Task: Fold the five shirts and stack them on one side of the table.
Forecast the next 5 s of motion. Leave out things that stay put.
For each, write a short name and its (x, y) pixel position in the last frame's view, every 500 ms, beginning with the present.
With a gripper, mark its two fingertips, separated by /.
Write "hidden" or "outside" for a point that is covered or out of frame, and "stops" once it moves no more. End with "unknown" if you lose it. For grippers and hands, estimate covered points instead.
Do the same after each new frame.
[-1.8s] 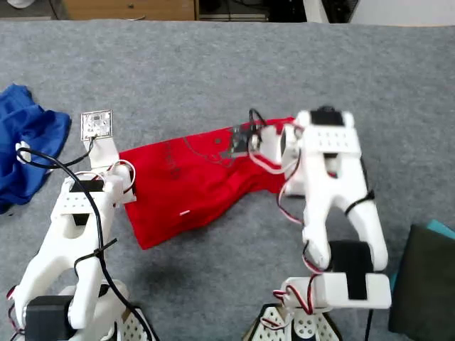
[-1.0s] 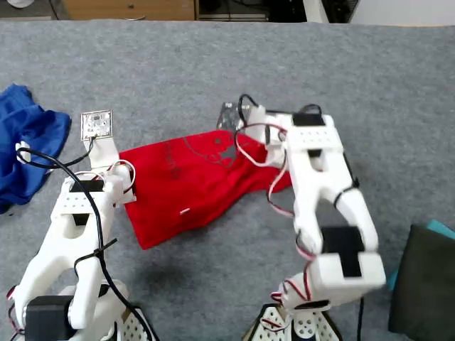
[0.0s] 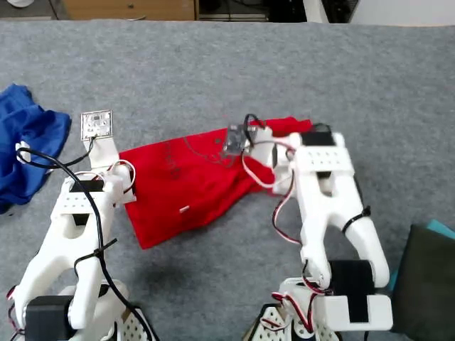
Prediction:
red shirt: (213, 173) (213, 170) (213, 167) stops
left gripper: (131, 190)/(127, 193) (131, 190)/(127, 193) (131, 190)/(127, 193) (131, 190)/(127, 193) (131, 190)/(127, 193) (131, 190)/(127, 193) (131, 190)/(127, 193) (132, 190)/(128, 193) (132, 191)/(128, 193) (132, 191)/(124, 196) (139, 192)/(111, 206)
right gripper: (299, 181)/(296, 188) (295, 167)/(293, 174) (291, 153)/(289, 160) (267, 137)/(265, 144) (257, 121)/(255, 128) (287, 123)/(285, 130) (293, 142)/(291, 149) (272, 142)/(269, 149) (252, 137)/(249, 144) (286, 106)/(282, 111) (330, 123)/(325, 127)

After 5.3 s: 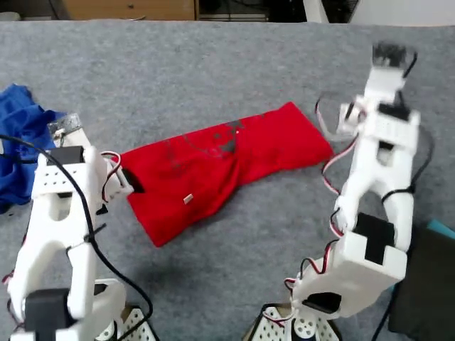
red shirt: (215, 165) (215, 165) (213, 165) (196, 168) (185, 169) (202, 161) (219, 153) (229, 149) (228, 152) stops
left gripper: (144, 192)/(104, 212) (146, 189)/(108, 209) (142, 188)/(111, 204) (116, 182)/(99, 191) (107, 174)/(101, 177) (165, 156)/(159, 158) (223, 139)/(218, 139) (238, 130)/(232, 130) (189, 134)/(180, 136) (141, 139)/(128, 141) (138, 141)/(125, 143)
right gripper: (357, 134)/(350, 136) (351, 144)/(345, 147) (352, 143)/(346, 146) (355, 143)/(349, 146) (360, 144)/(354, 146) (369, 144)/(363, 147) (378, 144)/(372, 147) (380, 143)/(373, 146) (369, 140)/(362, 142) (358, 136)/(351, 139) (314, 130)/(308, 133)

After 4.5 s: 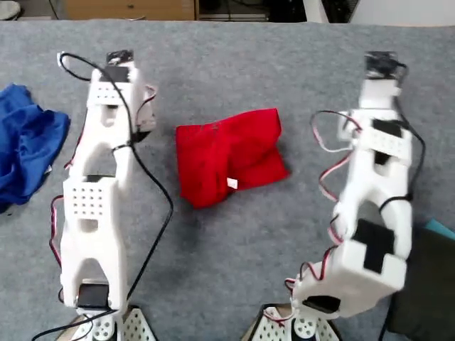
red shirt: (227, 156) (227, 156) (227, 156) (227, 156) (228, 158) (232, 161) (234, 164) (234, 161) (234, 161) (234, 161) (234, 158)
left gripper: (141, 139)/(128, 141) (138, 141)/(125, 143) (135, 143)/(122, 145) (134, 144)/(121, 146) (134, 144)/(121, 146) (134, 144)/(121, 146) (134, 144)/(121, 146) (134, 144)/(121, 146) (144, 142)/(131, 143) (178, 140)/(166, 141) (192, 133)/(181, 135)
right gripper: (358, 136)/(351, 139) (314, 130)/(308, 133) (270, 123)/(265, 128) (234, 124)/(230, 129) (236, 143)/(232, 149) (289, 160)/(285, 167) (278, 148)/(274, 155) (271, 143)/(268, 149) (287, 126)/(284, 133) (294, 144)/(290, 151) (296, 161)/(292, 169)

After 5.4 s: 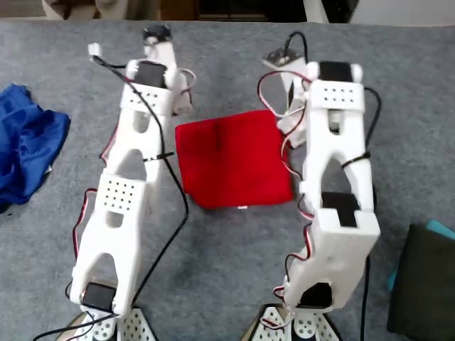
red shirt: (234, 161) (234, 161) (234, 161) (234, 161) (234, 161) (233, 161) (233, 162) (258, 149) (332, 161) (413, 228) (443, 272)
left gripper: (178, 116)/(164, 119) (177, 133)/(152, 135) (181, 132)/(154, 135) (185, 131)/(156, 135) (185, 131)/(156, 135) (186, 134)/(156, 136) (187, 135)/(159, 138) (156, 119)/(124, 129) (133, 109)/(102, 124) (133, 111)/(103, 127) (138, 114)/(108, 130)
right gripper: (301, 142)/(298, 149) (323, 160)/(318, 169) (313, 174)/(291, 175) (304, 188)/(269, 178) (301, 190)/(263, 168) (294, 185)/(260, 162) (273, 172)/(263, 163) (299, 145)/(293, 142) (365, 154)/(359, 150) outside outside

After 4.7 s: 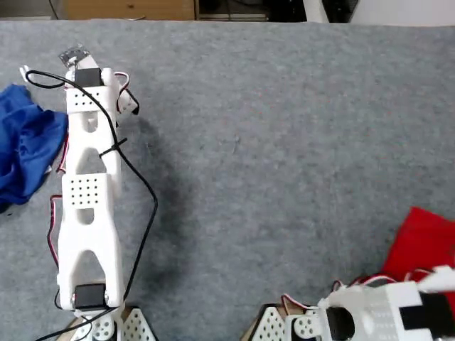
red shirt: (439, 264) (445, 278) (445, 282) stops
left gripper: (136, 113)/(107, 129) (138, 115)/(108, 131) (124, 97)/(91, 113) (54, 115)/(37, 134) (4, 132)/(0, 153) outside outside outside outside (6, 178)/(0, 185) (2, 169)/(0, 173)
right gripper: outside outside outside outside outside outside (227, 145)/(220, 148) (210, 145)/(204, 149) (199, 143)/(192, 148) stops

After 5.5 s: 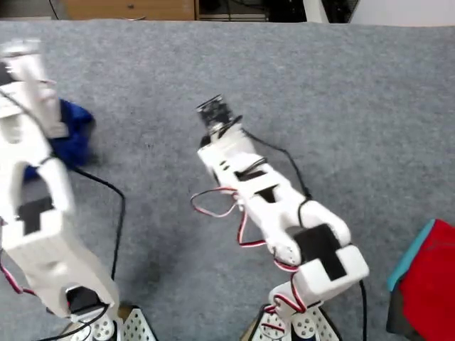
blue shirt: (41, 139) (119, 158) (134, 170) (139, 175) (139, 175) (139, 176) (149, 170) (184, 158) (218, 150) (231, 148) (234, 148)
left gripper: (61, 134)/(55, 136) (165, 165)/(159, 168) (90, 154)/(71, 172) outside outside outside outside outside (43, 213)/(15, 236) (58, 207)/(29, 232) (39, 220)/(11, 243)
right gripper: (209, 134)/(203, 139) (239, 119)/(232, 123) (240, 117)/(232, 122) (223, 120)/(208, 126) (167, 128)/(151, 140) (148, 144)/(140, 149) (194, 116)/(189, 120) (282, 96)/(276, 99) (331, 102)/(322, 103) (342, 105)/(327, 104) (295, 75)/(274, 80)

